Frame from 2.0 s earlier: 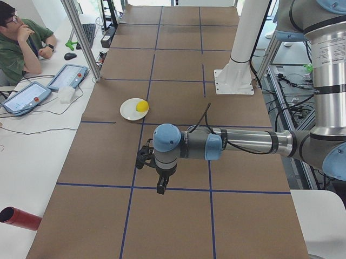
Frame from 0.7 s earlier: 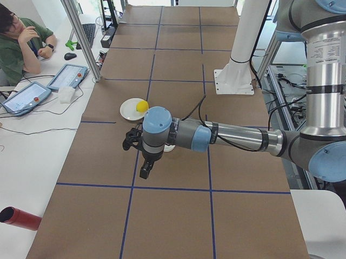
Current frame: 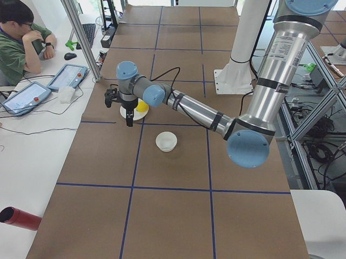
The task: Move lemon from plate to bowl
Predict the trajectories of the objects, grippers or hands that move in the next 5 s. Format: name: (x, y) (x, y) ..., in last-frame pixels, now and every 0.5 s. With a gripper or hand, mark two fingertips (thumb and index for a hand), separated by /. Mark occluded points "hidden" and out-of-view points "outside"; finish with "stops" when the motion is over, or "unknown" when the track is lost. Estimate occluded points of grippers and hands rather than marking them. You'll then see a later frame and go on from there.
yellow lemon: (142, 106) (142, 106) (142, 106) (142, 106) (142, 106) (142, 106) (142, 106) (143, 102) (146, 104) (152, 120) (159, 135)
hand on the left: (37, 33)/(42, 37) (49, 35)/(53, 36) (51, 36)/(54, 35) (51, 36)/(54, 35) (51, 36)/(54, 35) (51, 36)/(54, 35) (51, 36)/(54, 35) (51, 39)/(55, 42) (51, 42)/(56, 46) stops
robot's left gripper: (131, 127)/(132, 112) (134, 106)/(128, 95) (138, 99)/(129, 91) (141, 102)/(132, 96) (146, 107)/(137, 101) (146, 110)/(139, 104) (146, 109)/(140, 104) (142, 103)/(137, 96) (148, 110)/(146, 101) (158, 131)/(159, 121) (160, 144)/(160, 135)

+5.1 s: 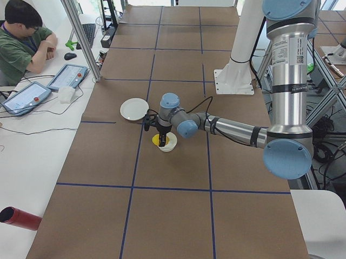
yellow lemon: (161, 140) (165, 139) (167, 139) (167, 139) (167, 139) hidden hidden hidden hidden hidden hidden
robot's left gripper: (160, 146)/(161, 136) (165, 145)/(165, 136) (168, 145)/(168, 135) (169, 146)/(170, 133) (162, 149)/(165, 135) (152, 167)/(158, 152) (161, 185)/(165, 166) (165, 188)/(169, 168) (164, 186)/(167, 167) stops

